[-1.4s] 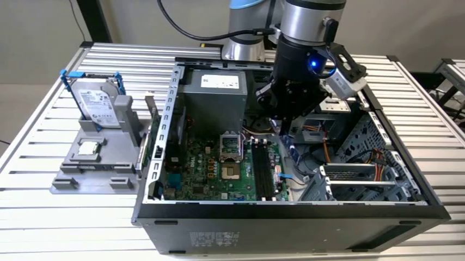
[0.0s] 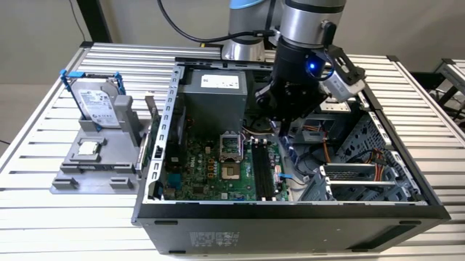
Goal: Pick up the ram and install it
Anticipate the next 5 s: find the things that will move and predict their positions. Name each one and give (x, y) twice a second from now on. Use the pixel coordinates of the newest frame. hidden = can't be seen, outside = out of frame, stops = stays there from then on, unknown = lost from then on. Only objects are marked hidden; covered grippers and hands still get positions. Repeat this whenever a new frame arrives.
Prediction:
RAM stick: (286, 143) (285, 143) (284, 144) (284, 144) (284, 145) (283, 146) (283, 147) (281, 148) (279, 148) stops

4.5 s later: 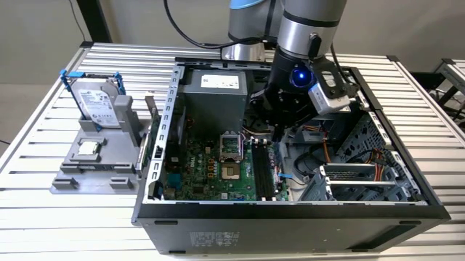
RAM stick: (277, 149) (276, 150) (276, 151) (276, 152) (276, 153) (277, 154) (277, 155) stops

